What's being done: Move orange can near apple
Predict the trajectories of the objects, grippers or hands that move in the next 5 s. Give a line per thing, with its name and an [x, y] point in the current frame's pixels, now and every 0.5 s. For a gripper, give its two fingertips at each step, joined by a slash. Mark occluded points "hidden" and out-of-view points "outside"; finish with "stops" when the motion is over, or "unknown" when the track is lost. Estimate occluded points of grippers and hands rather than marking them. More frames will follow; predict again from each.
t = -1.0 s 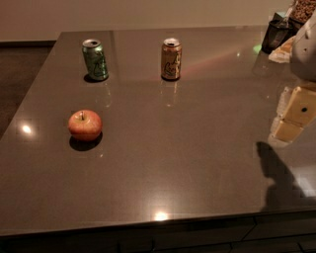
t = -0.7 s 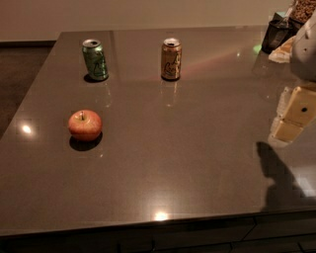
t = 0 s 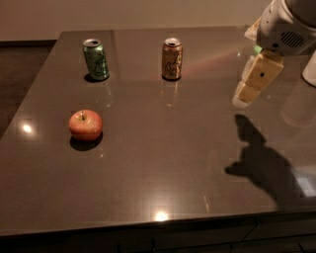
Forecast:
orange can: [171, 59] [171, 59] [171, 59] [171, 59] [171, 59] [171, 60] [169, 60] [166, 61] [159, 63] [145, 74] [137, 84]
robot gripper: [239, 104]/[246, 35] [214, 85]/[230, 29] [193, 74]/[213, 31] [178, 69]/[200, 32] [164, 65]/[186, 34] [156, 62]/[175, 38] [159, 61]/[170, 43] [159, 61]/[164, 48] [154, 64]/[156, 50] [142, 77]/[143, 60] [136, 87]/[133, 67]

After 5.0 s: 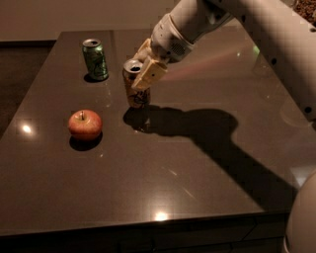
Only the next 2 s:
orange can: [137, 84] [130, 93] [126, 99] [124, 102] [122, 105]
robot gripper: [136, 87]/[133, 67] [129, 98]/[124, 76] [127, 106]/[119, 78] [128, 112]/[115, 77] [129, 119]/[112, 75]

